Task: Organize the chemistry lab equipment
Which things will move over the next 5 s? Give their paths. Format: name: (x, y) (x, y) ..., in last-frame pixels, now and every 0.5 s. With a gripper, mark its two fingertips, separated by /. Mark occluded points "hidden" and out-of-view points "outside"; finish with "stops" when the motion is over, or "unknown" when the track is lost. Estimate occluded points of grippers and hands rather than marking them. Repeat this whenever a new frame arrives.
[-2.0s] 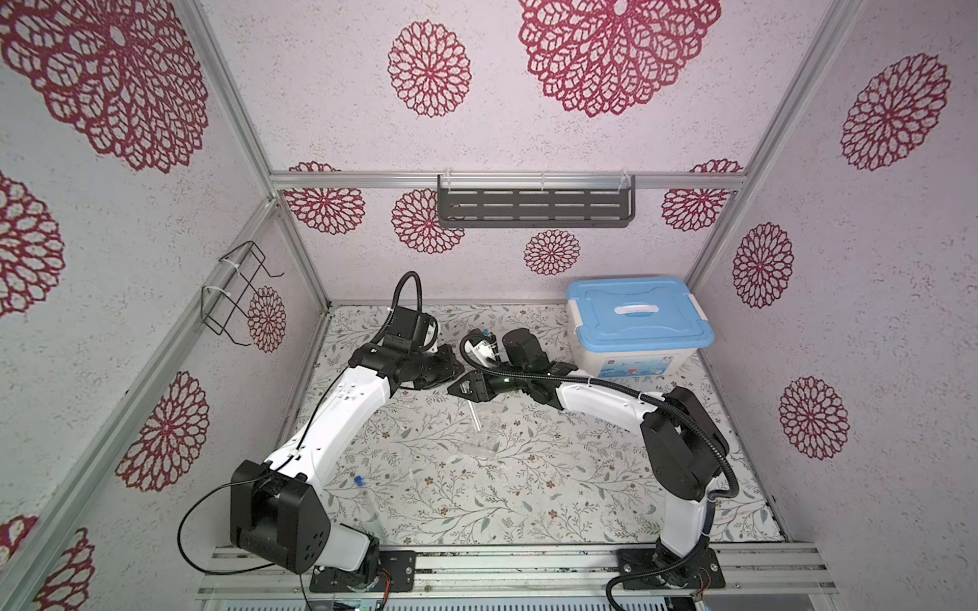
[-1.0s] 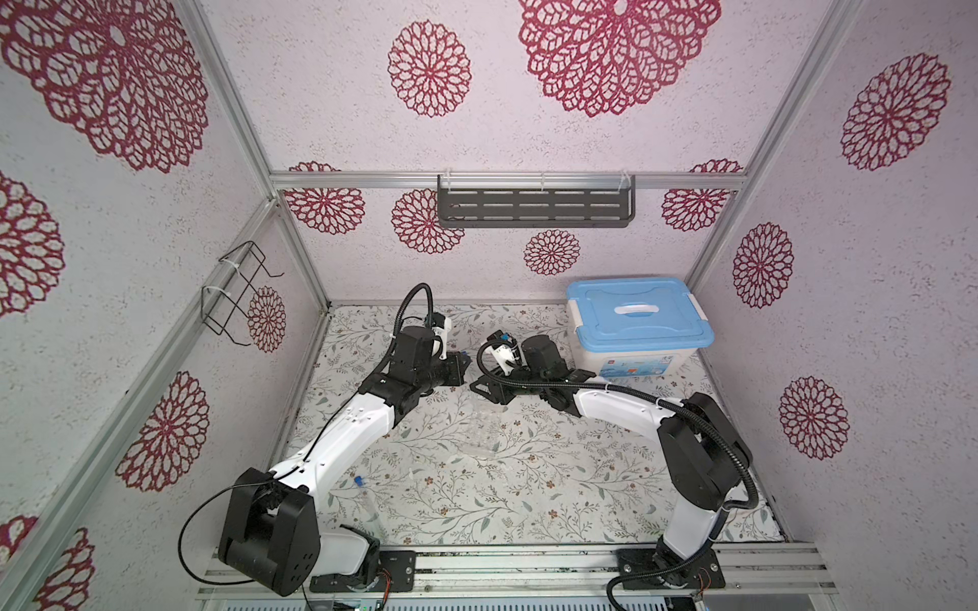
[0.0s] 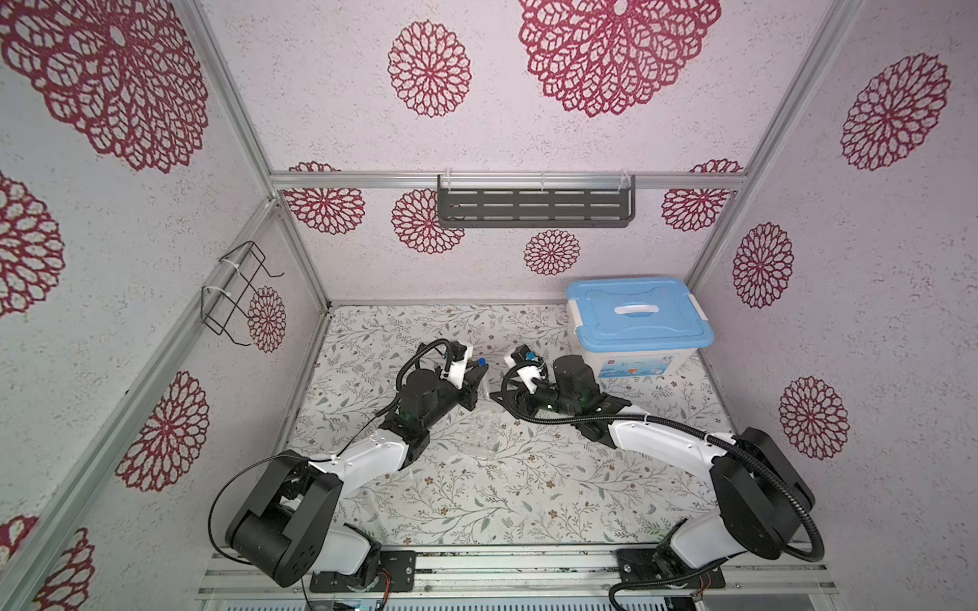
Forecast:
blue-capped test tube: (483, 394) (492, 405) stops
blue-capped test tube: (370, 503) (370, 503) (370, 503) (370, 503) (370, 503) (370, 503) (370, 503) (370, 503) (370, 503) (370, 503) (396, 467)
robot's left gripper: (482, 364)/(487, 367) (494, 376)/(499, 380) (498, 381)/(503, 386) (492, 379)/(504, 389) (483, 366)/(503, 382) (422, 341)/(465, 348) (350, 472)/(379, 445) (342, 506)/(363, 479) (364, 491)/(373, 477) (370, 488)/(376, 479) (371, 464)/(375, 457)
robot's right gripper: (492, 395)/(504, 379) (499, 391)/(513, 376) (501, 387)/(515, 372) (504, 390)/(518, 375) (504, 389)/(519, 373) (501, 375)/(516, 357) (504, 373)/(520, 353) (513, 369)/(531, 349) (514, 371)/(532, 350) (512, 366)/(531, 347) (512, 372)/(540, 350)

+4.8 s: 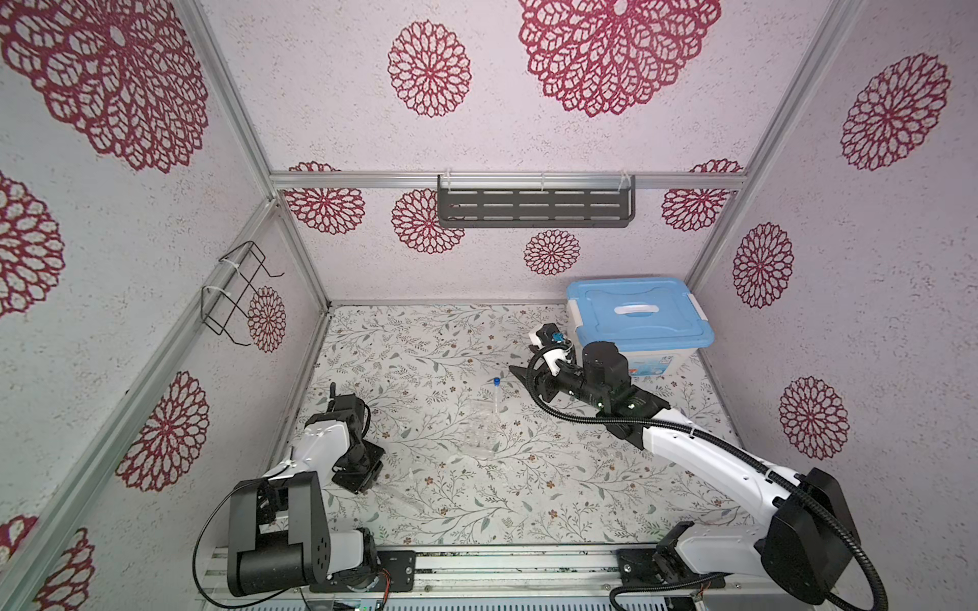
blue-capped test tube: (370, 503) (425, 427) (457, 396) (469, 394) (471, 394) (475, 398) stops
robot's left gripper: (371, 487)/(375, 480) (398, 400)/(403, 395) (466, 367)/(472, 369) (469, 362)/(475, 366) (472, 363)/(478, 367) (477, 368)/(482, 372) (477, 380)/(483, 383) (475, 379)/(481, 382) (475, 377)/(481, 381) (471, 375)/(481, 381) (468, 373)/(481, 381)
robot's right gripper: (511, 368)/(530, 348) (514, 382)/(532, 360) (489, 407)/(507, 380) (481, 403)/(502, 378) (507, 392)/(536, 368) (510, 389)/(540, 366) stops

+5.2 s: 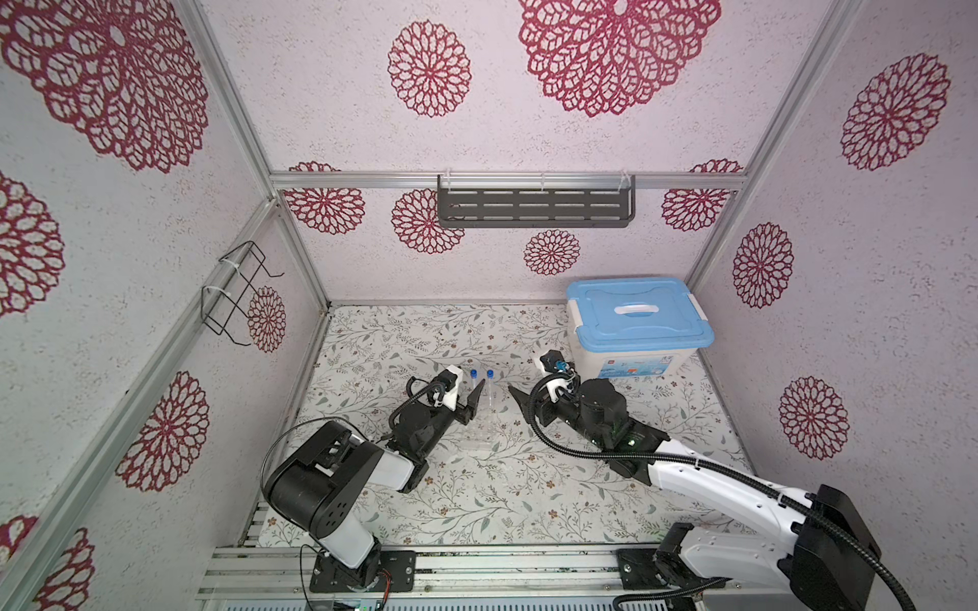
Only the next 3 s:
robot's left gripper: (461, 369)/(484, 382) (450, 355)/(486, 375) (361, 321)/(404, 311) (338, 380)/(378, 372) (343, 395)/(381, 388) (337, 379)/(374, 371) (340, 379)/(377, 371)
robot's right gripper: (510, 388)/(540, 365) (508, 373)/(544, 357) (598, 344)/(637, 344) (632, 392)/(672, 398) (629, 392)/(668, 396) (637, 386)/(677, 393) (637, 386)/(676, 393)

